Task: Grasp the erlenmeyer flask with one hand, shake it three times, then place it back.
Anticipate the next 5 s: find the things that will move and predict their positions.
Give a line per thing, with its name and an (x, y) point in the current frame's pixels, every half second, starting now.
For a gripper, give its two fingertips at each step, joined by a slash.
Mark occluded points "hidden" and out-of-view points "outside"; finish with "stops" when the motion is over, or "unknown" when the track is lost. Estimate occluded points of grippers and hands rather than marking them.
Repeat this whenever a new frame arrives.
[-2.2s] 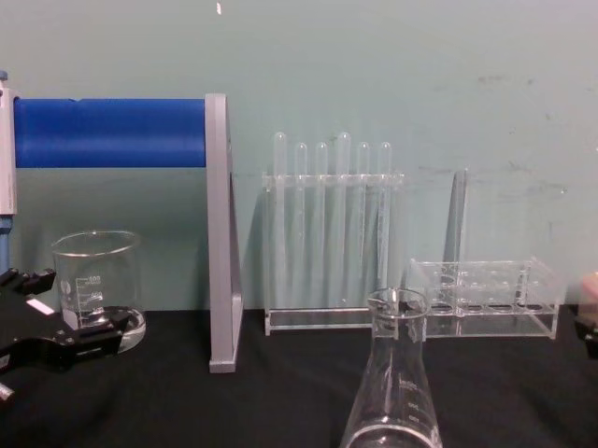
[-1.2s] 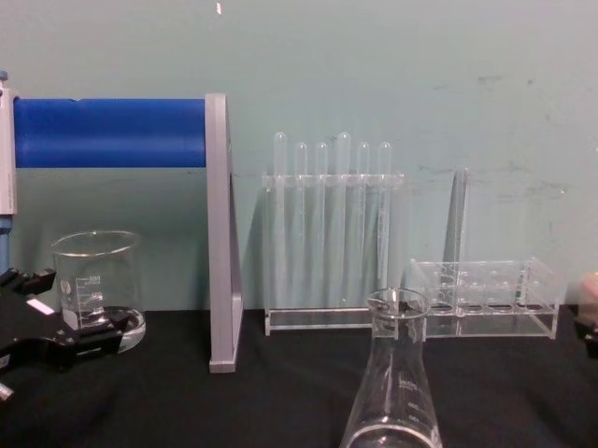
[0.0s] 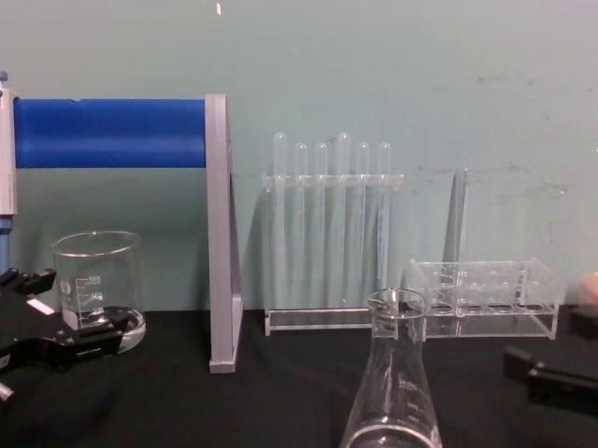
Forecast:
glass erlenmeyer flask: (393, 401) (393, 401) (393, 401) (393, 401) (394, 401) (394, 401) (394, 401) (414, 352) (436, 306) (448, 281) (446, 283)
robot's right gripper: (510, 355)/(574, 315) (449, 379)/(507, 337) (387, 365)/(444, 320) (356, 355)/(414, 313) (351, 348)/(410, 307) (354, 344)/(405, 309) (367, 336)/(394, 317) (385, 284)/(413, 268) (420, 213)/(451, 200) (426, 204)/(458, 191) (424, 207)/(455, 194)

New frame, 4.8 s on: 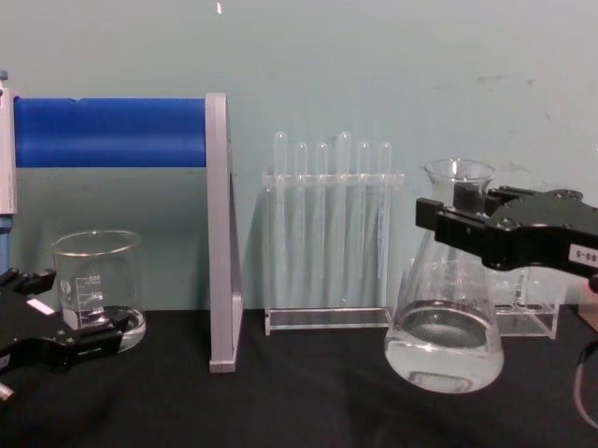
glass erlenmeyer flask: (447, 282) (445, 286) (387, 311) (287, 348) (256, 364) (403, 297) (542, 254) (548, 256) (459, 280) (376, 314) (324, 334)
robot's right gripper: (424, 205)/(456, 192) (423, 209)/(454, 196) (366, 230)/(398, 216) (241, 268)/(278, 246) (210, 281)/(249, 256) (373, 221)/(405, 206) (521, 184)/(555, 174) (560, 183)/(595, 175) (395, 212)/(427, 200) (254, 259)/(290, 239) (296, 246)/(330, 228)

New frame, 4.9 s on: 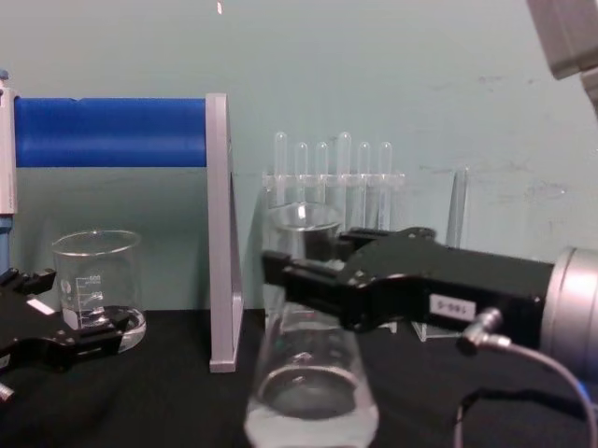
glass erlenmeyer flask: (309, 341) (382, 310) (454, 279) (526, 248) (371, 297) (298, 341) (385, 301) (520, 258) (537, 254) (465, 261) (407, 280)
robot's right gripper: (271, 257)/(306, 237) (409, 202)/(440, 190) (536, 176)/(570, 167) (511, 178)/(544, 169) (347, 215)/(379, 202) (260, 257)/(295, 237) (352, 224)/(384, 210) (498, 188)/(530, 178) (533, 186)/(566, 177) (451, 187)/(483, 179) (388, 201)/(420, 191)

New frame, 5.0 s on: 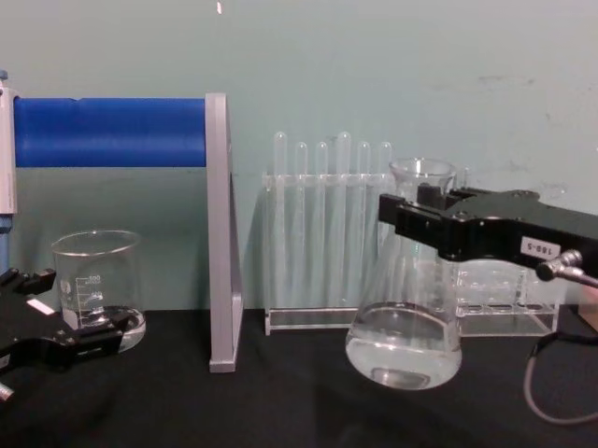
glass erlenmeyer flask: (407, 280) (406, 283) (397, 314) (391, 352) (387, 386) (384, 396) (383, 398) stops
robot's right gripper: (388, 201)/(420, 191) (385, 204)/(417, 194) (380, 216)/(412, 205) (365, 277)/(395, 263) (360, 313)/(390, 299) (357, 325)/(387, 311) (355, 330)/(385, 316) (355, 332)/(385, 318) (341, 341)/(399, 314) (338, 343)/(403, 311) (373, 383)/(432, 341)

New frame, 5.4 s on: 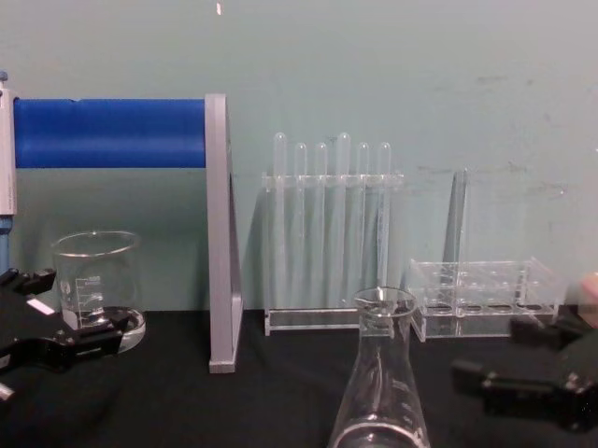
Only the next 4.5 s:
robot's right gripper: (454, 372)/(509, 326) (518, 290)/(589, 262) (518, 295)/(591, 251) (515, 298)/(586, 250) stops

